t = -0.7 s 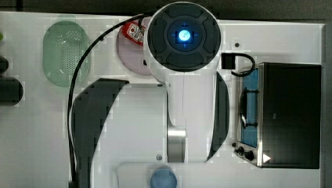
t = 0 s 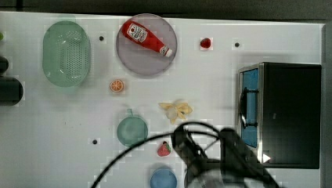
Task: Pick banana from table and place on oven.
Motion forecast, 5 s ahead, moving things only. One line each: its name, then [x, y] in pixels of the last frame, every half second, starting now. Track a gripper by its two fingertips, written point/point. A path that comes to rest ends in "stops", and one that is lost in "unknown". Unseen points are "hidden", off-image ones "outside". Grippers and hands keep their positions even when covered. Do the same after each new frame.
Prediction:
peeled yellow banana: [176, 111] [176, 111] hidden [176, 111] hidden hidden hidden hidden [239, 90] [283, 107] hidden
gripper: [212, 170]/[185, 137] [194, 119]/[174, 96] [185, 126]/[169, 109] [187, 117]/[173, 100] [180, 128]/[169, 115] [175, 118]/[170, 112] [180, 107]/[174, 99] [188, 94]/[180, 83] [247, 100]/[239, 89] [291, 116]/[285, 107] [293, 127]/[284, 115]

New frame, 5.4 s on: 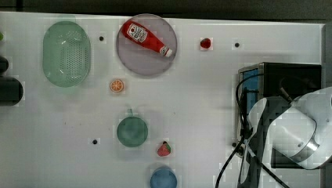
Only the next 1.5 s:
gripper: [291, 127]/[274, 107] [289, 127]/[266, 107] [237, 94]/[208, 71] [162, 101]/[130, 77]

